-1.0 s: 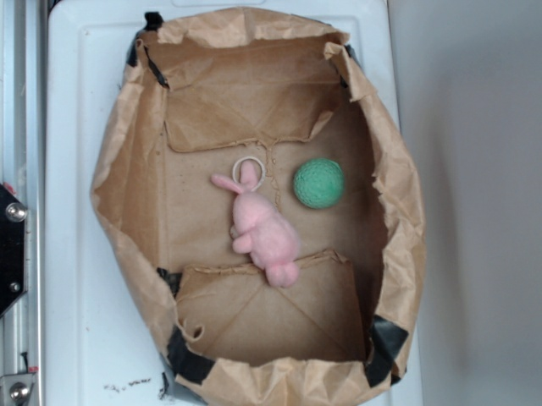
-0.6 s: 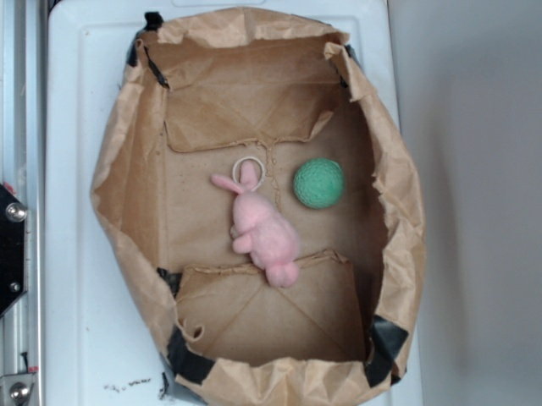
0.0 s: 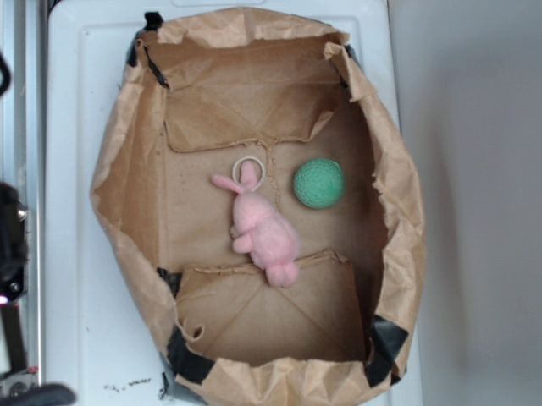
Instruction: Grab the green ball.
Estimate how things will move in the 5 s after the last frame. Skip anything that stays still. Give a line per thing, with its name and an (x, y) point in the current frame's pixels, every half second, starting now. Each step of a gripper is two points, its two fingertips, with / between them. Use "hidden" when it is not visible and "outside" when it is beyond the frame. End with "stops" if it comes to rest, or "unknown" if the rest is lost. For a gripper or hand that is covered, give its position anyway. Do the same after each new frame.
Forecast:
black robot gripper: outside (76, 211)/(76, 326) (175, 192)/(175, 300) (253, 171)/(253, 274) (268, 167)/(268, 268) (284, 166)/(284, 265) (340, 161)/(340, 255) (304, 142)/(300, 234) (309, 134)/(303, 222) (306, 138)/(301, 220) (317, 141)/(313, 219)

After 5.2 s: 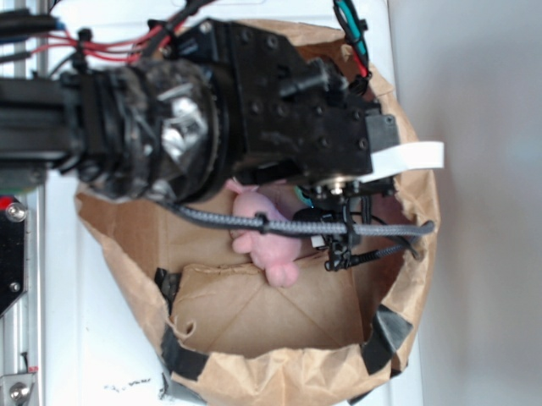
green ball: (318, 183) (318, 183) hidden hidden hidden hidden hidden hidden hidden (295, 219) hidden
black robot gripper: (322, 142)/(318, 219) (321, 145)/(317, 220) (317, 148)/(313, 221) (312, 150)/(309, 222) (308, 152)/(305, 223) (310, 156)/(307, 220) (312, 159)/(310, 216) (313, 162)/(311, 213) (308, 171)/(305, 222) (297, 188)/(292, 249) (273, 185)/(267, 254)

